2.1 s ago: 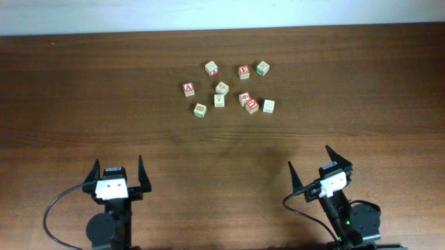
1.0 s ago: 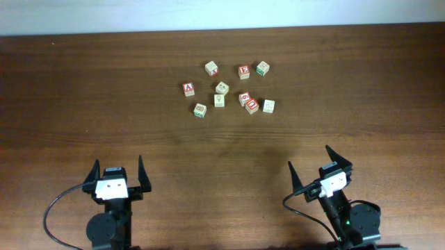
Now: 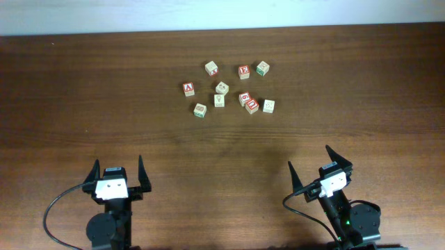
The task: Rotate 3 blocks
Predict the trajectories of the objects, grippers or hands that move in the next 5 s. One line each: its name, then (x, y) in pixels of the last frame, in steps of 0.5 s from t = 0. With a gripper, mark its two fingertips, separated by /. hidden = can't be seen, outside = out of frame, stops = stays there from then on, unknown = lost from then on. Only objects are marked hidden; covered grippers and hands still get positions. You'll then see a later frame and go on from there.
cream picture block with red I side: (268, 106) (268, 106) (268, 106) (268, 106) (268, 106) (269, 106) (270, 107) (269, 116) (261, 140) (262, 145) (263, 147)
robot's left gripper: (98, 161)/(137, 157) (97, 160)/(136, 155) (88, 138)/(133, 136) (91, 81)/(131, 78) (99, 85)/(136, 81) stops
robot's right gripper: (290, 162)/(324, 146) (290, 162)/(324, 146) (299, 154)/(338, 136) (277, 98)/(309, 83) (264, 91)/(284, 92) (263, 100)/(278, 102) (265, 106)/(274, 106) (269, 101)/(276, 101) (259, 143)/(265, 143) (256, 142)/(269, 143) (238, 87)/(254, 80)

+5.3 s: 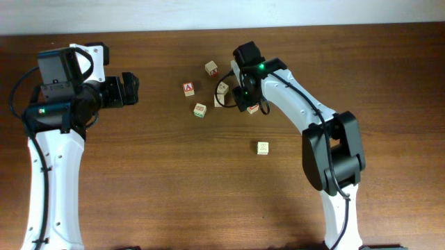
red U block: (252, 107) (254, 107) (252, 110) (252, 146) (253, 147) (253, 147) (254, 147) stops
red 6 block: hidden hidden (245, 99) hidden hidden (245, 102) (244, 117) (244, 132) (244, 144) stops
robot's right gripper: (240, 104)/(255, 97) (250, 107)/(256, 105) (246, 110)/(251, 110) (250, 145)/(255, 144) (248, 146)/(260, 145) (232, 90)/(248, 86) (241, 101)/(248, 98) (227, 121)/(234, 120) (239, 144)/(248, 142) (238, 136)/(250, 134) (284, 125)/(296, 125)

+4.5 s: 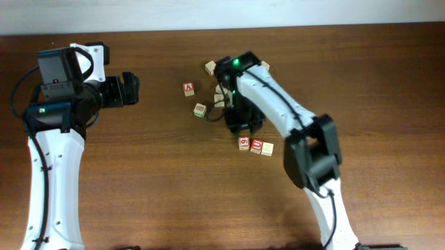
cream picture block with red I side: (267, 149) (267, 149) (265, 148) (253, 145) (246, 144) (246, 144) hidden hidden hidden (246, 141) (246, 141)
red U block: (257, 146) (257, 146) (254, 146) (243, 144) (236, 143) (236, 143) hidden hidden hidden (236, 141) (236, 141)
red 6 block: (244, 143) (244, 143) (242, 143) (232, 142) (225, 142) stops
robot's left gripper: (99, 84)/(137, 81) (99, 84)/(137, 81) (99, 84)/(137, 81) (99, 84)/(137, 81) (99, 84)/(137, 81) (99, 84)/(137, 81) (99, 84)/(137, 81) (99, 84)/(137, 81) (99, 84)/(137, 81) (99, 82)/(137, 79) (161, 106)/(162, 106)
robot's right gripper: (238, 136)/(250, 134) (284, 125)/(296, 125) (276, 153)/(282, 153) (257, 143)/(261, 143) (249, 134)/(253, 135) (237, 148)/(238, 148) (234, 157)/(245, 157) (234, 149)/(244, 149) (228, 131)/(239, 130) (267, 110)/(276, 111) (261, 137)/(266, 138)

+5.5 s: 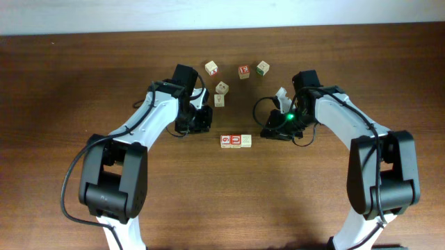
robot's left gripper: (208, 130)/(208, 130) (218, 139)/(218, 139) (219, 140)/(219, 140) (219, 139)/(219, 139) (219, 139)/(219, 139) (217, 135)/(217, 135) (218, 140)/(218, 140) (220, 138)/(220, 138) (220, 138)/(220, 138) stops
robot's right gripper: (262, 135)/(266, 136) (263, 137)/(266, 138) (257, 142)/(260, 143) (253, 143)/(256, 143) (257, 143)/(257, 143) (256, 143)/(256, 143) (256, 143)/(256, 143) (256, 143)/(256, 143) (253, 143)/(253, 143) (252, 140)/(253, 140) (249, 144)/(249, 144)

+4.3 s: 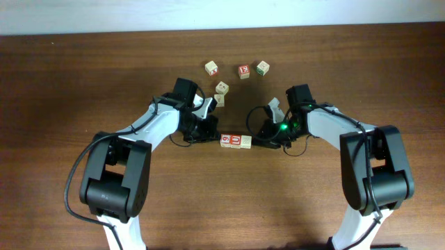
cream picture block with red I side: (246, 142) (243, 142) (240, 142) (235, 138) (229, 136) (225, 136) stops
red U block: (236, 141) (233, 141) (229, 140) (226, 138) stops
robot's left gripper: (219, 138)/(219, 138) (218, 138)/(218, 138) (216, 137)/(216, 137) (213, 137)/(213, 137) (211, 139)/(211, 139) (217, 140)/(217, 140) (200, 116)/(200, 116) (127, 85)/(163, 79) stops
robot's right gripper: (253, 143)/(253, 143) (251, 140)/(251, 140) (246, 142)/(247, 142) (240, 138)/(240, 138) (230, 132)/(231, 132) (222, 137)/(222, 137) (220, 123)/(220, 123) (275, 98)/(312, 92) (322, 109)/(366, 104) (334, 87)/(384, 79) (302, 147)/(340, 134)

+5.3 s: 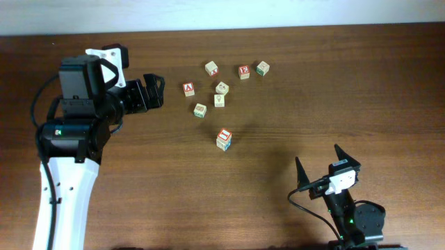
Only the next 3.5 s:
robot's left gripper: (124, 86)/(161, 80) (124, 85)/(161, 80) (118, 98)/(155, 90) (88, 138)/(129, 128) (101, 153)/(141, 151) (104, 159)/(143, 158) stops

